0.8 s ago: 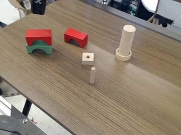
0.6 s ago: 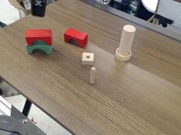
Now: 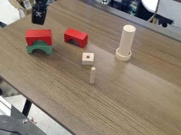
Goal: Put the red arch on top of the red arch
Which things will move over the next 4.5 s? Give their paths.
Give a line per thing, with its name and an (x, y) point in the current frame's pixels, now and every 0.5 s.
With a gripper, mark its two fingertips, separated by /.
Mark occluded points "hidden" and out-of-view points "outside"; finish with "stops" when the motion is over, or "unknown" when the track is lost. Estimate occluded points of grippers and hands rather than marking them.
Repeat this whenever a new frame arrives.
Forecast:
red arch block: (39, 37) (39, 37) (39, 37) (39, 37) (40, 30) (46, 19) (57, 15) (68, 23) (74, 27) (76, 28)
black robot gripper: (38, 24)/(46, 5) (38, 32)/(46, 14) (34, 36)/(43, 18) (36, 43)/(44, 25) (37, 38)/(43, 23) (42, 28)/(47, 15) (52, 24)/(58, 11) (62, 30)/(70, 18) (68, 33)/(76, 22) (70, 34)/(78, 23)

